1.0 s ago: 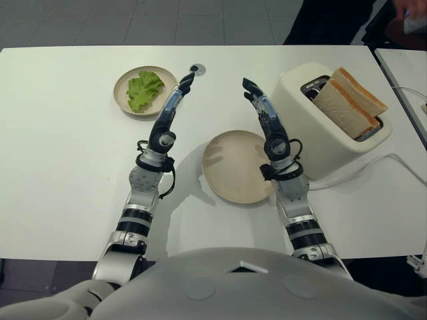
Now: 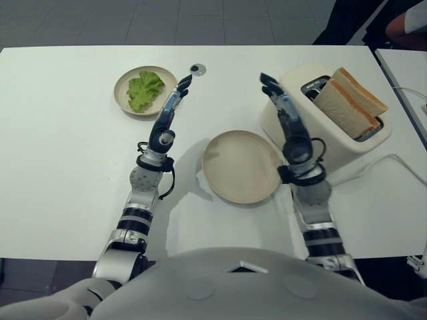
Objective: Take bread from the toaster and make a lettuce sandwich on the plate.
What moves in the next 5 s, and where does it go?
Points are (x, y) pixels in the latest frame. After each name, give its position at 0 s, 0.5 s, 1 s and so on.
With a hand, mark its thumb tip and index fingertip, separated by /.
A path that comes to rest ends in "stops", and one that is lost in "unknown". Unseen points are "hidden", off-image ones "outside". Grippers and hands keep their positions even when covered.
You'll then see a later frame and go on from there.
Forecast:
white bread slice: (357, 98) (357, 98) (358, 97) (379, 49) (270, 145) (220, 187) (196, 180) (199, 183) (202, 186) (207, 190) (211, 193)
green lettuce leaf: (143, 90) (143, 90) (143, 107) (143, 107) (143, 107) (143, 107) (147, 101) (167, 117) (187, 132) (198, 167) (207, 196)
small beige plate: (146, 91) (146, 91) (146, 109) (146, 109) (145, 109) (145, 109) (148, 106) (152, 109) (156, 111) stops
large beige plate: (242, 167) (242, 167) (242, 167) (242, 167) (242, 167) (224, 191) (209, 192) stops
left robot hand: (163, 138)/(191, 75) (169, 141)/(195, 79) (170, 140)/(195, 78) (169, 141)/(195, 80) (163, 116)/(151, 75) (163, 124)/(143, 92) (148, 123)/(135, 104) (163, 124)/(157, 98) (179, 125)/(179, 91) (180, 167)/(193, 124) (182, 199)/(204, 150)
right robot hand: (299, 153)/(261, 74) outside (355, 98)/(361, 81) (408, 51)/(404, 44) (279, 138)/(282, 117) (223, 174)/(223, 160) (222, 181)/(195, 136) (231, 174)/(204, 126) (240, 167)/(213, 117) (256, 162)/(229, 108) (277, 154)/(256, 98)

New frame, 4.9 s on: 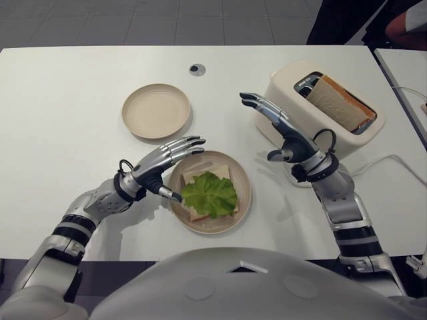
white bread slice: (211, 193) (211, 193) (211, 193) (211, 193) (212, 191) (215, 187) (218, 180) (212, 161) (212, 161) (217, 135) (221, 109)
white bread slice: (340, 105) (340, 105) (354, 89) (321, 106) (236, 170) (222, 176) (216, 176) (209, 155) (209, 155) (214, 126) (220, 98)
green lettuce leaf: (207, 195) (204, 197) (202, 199) (202, 199) (202, 197) (205, 194) (207, 189) (202, 168) (202, 168) (206, 139) (211, 110)
small beige plate: (156, 111) (156, 111) (156, 111) (156, 111) (156, 111) (156, 111) (156, 111) (156, 111) (156, 111) (147, 103) (137, 95)
large beige plate: (209, 192) (209, 192) (209, 192) (209, 192) (211, 190) (215, 185) (220, 177) (213, 161) (213, 161) (217, 132) (221, 104)
left robot hand: (181, 200)/(204, 150) (185, 196)/(206, 148) (186, 191)/(205, 144) (148, 170)/(179, 114) (112, 158)/(159, 96) (161, 197)/(202, 151) (197, 217)/(230, 181) (200, 153)/(203, 149) (189, 233)/(194, 228) (170, 189)/(186, 146) (151, 145)/(179, 65)
right robot hand: (268, 158)/(242, 101) (312, 138)/(316, 86) (359, 105)/(376, 70) (335, 107)/(341, 90) (244, 158)/(242, 138) (225, 163)/(220, 140) (223, 139)/(223, 106) (240, 154)/(236, 147) (223, 229)/(218, 227) (258, 186)/(239, 149) (294, 143)/(260, 71)

